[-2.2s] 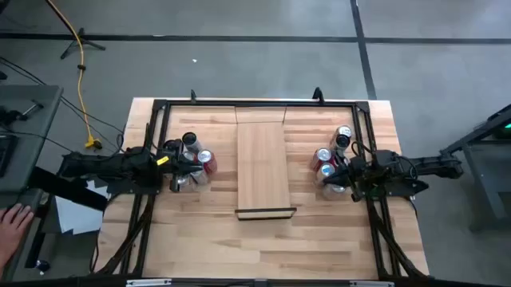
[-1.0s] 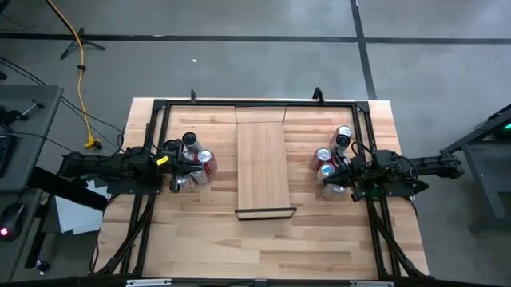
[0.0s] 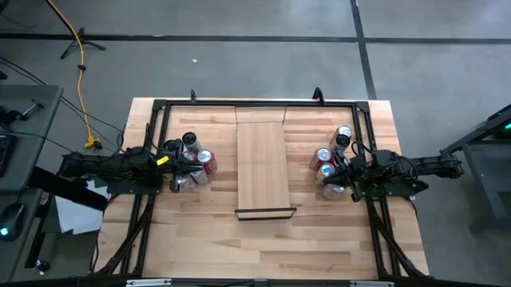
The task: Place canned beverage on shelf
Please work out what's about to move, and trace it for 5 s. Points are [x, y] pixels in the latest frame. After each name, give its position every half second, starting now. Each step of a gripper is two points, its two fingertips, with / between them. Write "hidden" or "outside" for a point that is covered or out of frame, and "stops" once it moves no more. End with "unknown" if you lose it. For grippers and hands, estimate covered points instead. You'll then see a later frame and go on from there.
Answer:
silver can with black lid: [339, 147] [339, 147] [339, 147] [339, 147] [339, 147] [339, 147] [339, 147] [339, 147] [339, 147] [335, 137] [325, 122]
robot's right gripper: [323, 181]/[323, 181] [323, 181]/[323, 181] [322, 175]/[322, 175] [357, 122]/[357, 122] [331, 118]/[342, 114] [335, 133]/[355, 136] [336, 138]/[356, 141] [333, 139]/[351, 143] [334, 142]/[350, 145] [333, 137]/[346, 139] [326, 116]/[339, 116]

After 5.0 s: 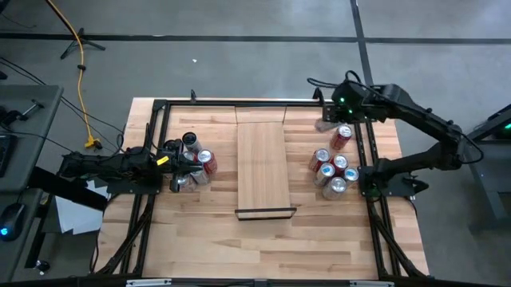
silver can with black lid: [327, 121] [288, 126] [276, 136] [274, 136] [274, 136] [274, 136] [274, 136] [274, 136] [273, 136] [271, 136] hidden
robot's right gripper: [329, 116]/[341, 116] [285, 121]/[296, 116] [272, 133]/[282, 126] [268, 135]/[281, 126] [268, 133]/[280, 124] [277, 127]/[282, 111] [278, 135]/[274, 119] [278, 137]/[275, 121] [277, 139]/[274, 124] [270, 137]/[270, 125] [261, 135]/[266, 124]

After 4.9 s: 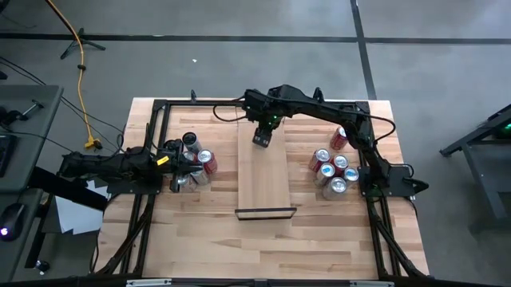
silver can with black lid: hidden hidden hidden hidden [294, 139] [281, 135] [273, 135] stops
robot's right gripper: [261, 135]/[266, 124] [256, 133]/[263, 124] [261, 136]/[267, 126] [278, 129]/[284, 117] [298, 139]/[305, 127] [275, 135]/[282, 124] [269, 136]/[275, 126] [267, 138]/[274, 126] [266, 138]/[272, 125] [266, 139]/[273, 127] [265, 143]/[274, 127]

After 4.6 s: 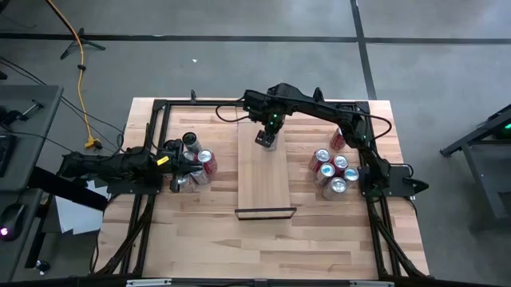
silver can with black lid: [271, 137] [271, 137] [271, 137] [271, 137] [271, 137] [271, 137] [271, 137] [271, 137] [269, 134] [267, 130] [265, 127]
robot's right gripper: [266, 139]/[273, 127] [266, 144]/[274, 128] [269, 133]/[277, 116] [283, 125]/[290, 106] [297, 142]/[306, 125] [297, 141]/[307, 126] [291, 145]/[292, 145] [278, 147]/[278, 147] [274, 139]/[274, 139] [270, 137]/[270, 137] [271, 131]/[271, 131]

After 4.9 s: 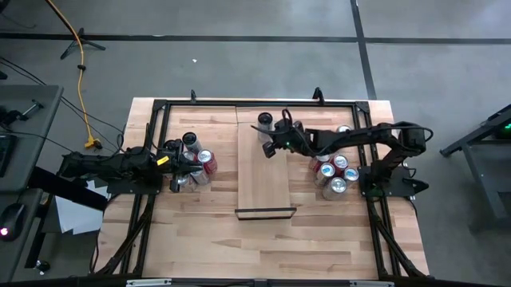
silver can with black lid: [265, 128] [263, 124] [260, 121] [259, 120] [259, 120] [255, 120] [251, 119] stops
robot's right gripper: [270, 133]/[270, 133] [269, 125]/[269, 125] [266, 122]/[266, 122] [265, 128]/[265, 128] [268, 119]/[268, 119] [261, 122]/[261, 122] [258, 124]/[258, 124] [255, 123]/[255, 123] [257, 122]/[257, 122] [260, 114]/[260, 114] [257, 109]/[257, 109]

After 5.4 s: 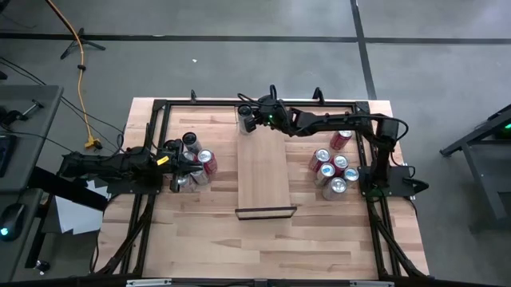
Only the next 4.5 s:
robot's left gripper: [202, 166]/[202, 167] [202, 166]/[202, 167] [202, 166]/[202, 167] [201, 165]/[201, 165] [194, 148]/[194, 149] [189, 114]/[193, 122] [183, 119]/[197, 126] [181, 134]/[195, 141] [184, 130]/[197, 136] [182, 134]/[195, 143]
robot's right gripper: [252, 110]/[252, 110] [252, 110]/[252, 110] [273, 125]/[273, 125] [292, 132]/[292, 132] [294, 134]/[294, 134] [295, 131]/[295, 131] [295, 138]/[295, 138] stops

